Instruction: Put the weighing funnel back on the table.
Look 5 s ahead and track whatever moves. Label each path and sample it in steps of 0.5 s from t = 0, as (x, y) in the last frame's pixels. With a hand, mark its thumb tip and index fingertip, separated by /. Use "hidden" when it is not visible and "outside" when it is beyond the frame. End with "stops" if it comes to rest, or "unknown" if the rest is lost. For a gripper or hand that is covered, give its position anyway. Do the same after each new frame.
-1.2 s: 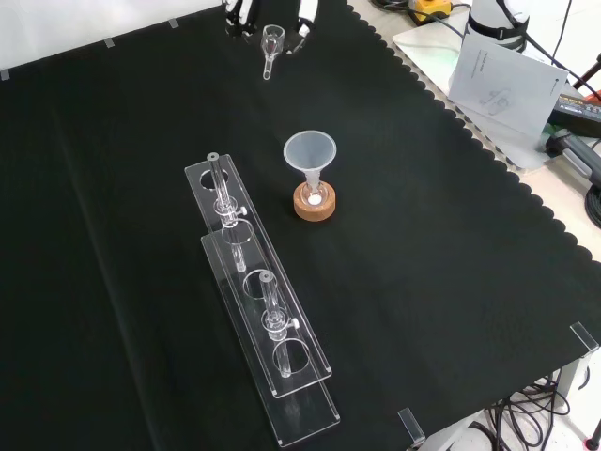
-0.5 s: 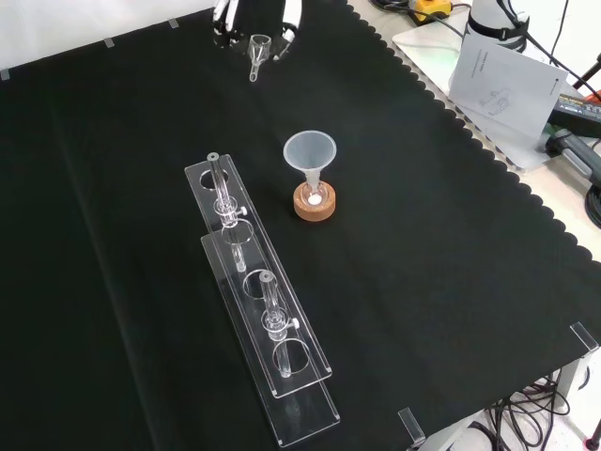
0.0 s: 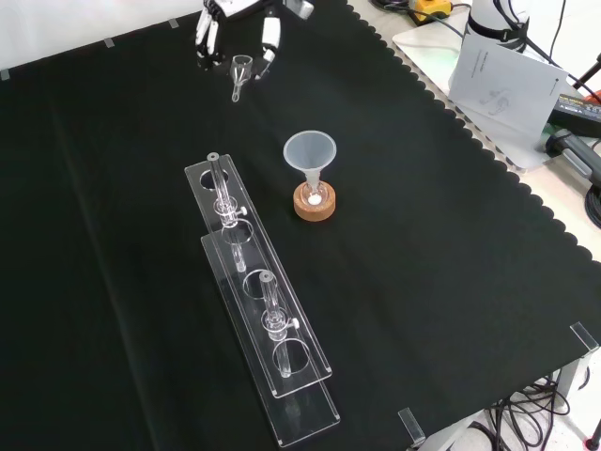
clear glass weighing funnel: (240, 74) (231, 98) (222, 121) (217, 140) (218, 151) (220, 162) (220, 169) (221, 173) stops
five-fingered robot hand: (256, 79)/(224, 72) (247, 102)/(214, 97) (237, 124)/(205, 122) (232, 143)/(200, 142) (233, 154)/(201, 153) (234, 166)/(201, 164) (236, 172)/(202, 170) (238, 174)/(202, 173) (239, 174)/(200, 174) (244, 170)/(189, 176) (251, 151)/(184, 157)

